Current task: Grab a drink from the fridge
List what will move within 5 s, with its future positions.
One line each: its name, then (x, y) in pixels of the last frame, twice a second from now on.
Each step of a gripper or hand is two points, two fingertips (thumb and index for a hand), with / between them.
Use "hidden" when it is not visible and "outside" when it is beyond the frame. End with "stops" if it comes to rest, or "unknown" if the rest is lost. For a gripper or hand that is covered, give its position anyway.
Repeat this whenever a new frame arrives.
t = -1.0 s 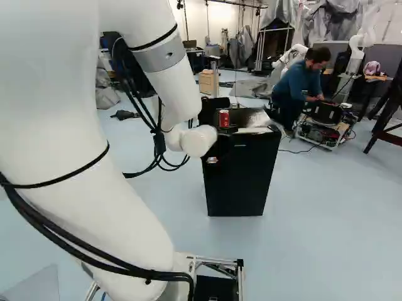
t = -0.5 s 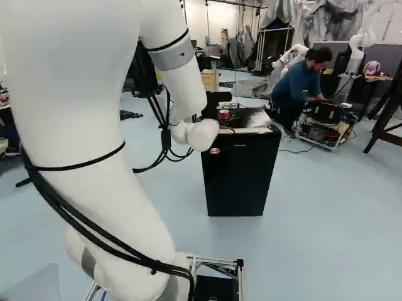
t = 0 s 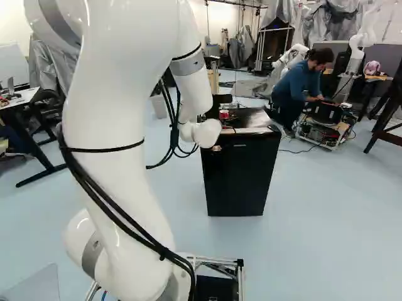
red soda can: (224, 119) (224, 119) (224, 119) (224, 116) (224, 112) (224, 109) (221, 111) (214, 115) (204, 124) (195, 134) (189, 139)
hand on the left: (317, 98)/(320, 100) (317, 97)/(320, 99) (315, 98)/(317, 100) (315, 99)/(315, 103) (315, 99)/(316, 102) (319, 97)/(323, 99) (323, 98)/(328, 99) stops
robot's right gripper: (210, 117)/(234, 117) (213, 113)/(236, 113) (218, 114)/(235, 113) (222, 112)/(231, 112) (222, 106)/(231, 106) (222, 103)/(231, 103) (219, 104)/(228, 104) (213, 107)/(222, 107) (202, 114)/(212, 114) (192, 125)/(202, 125) (186, 135)/(197, 135)

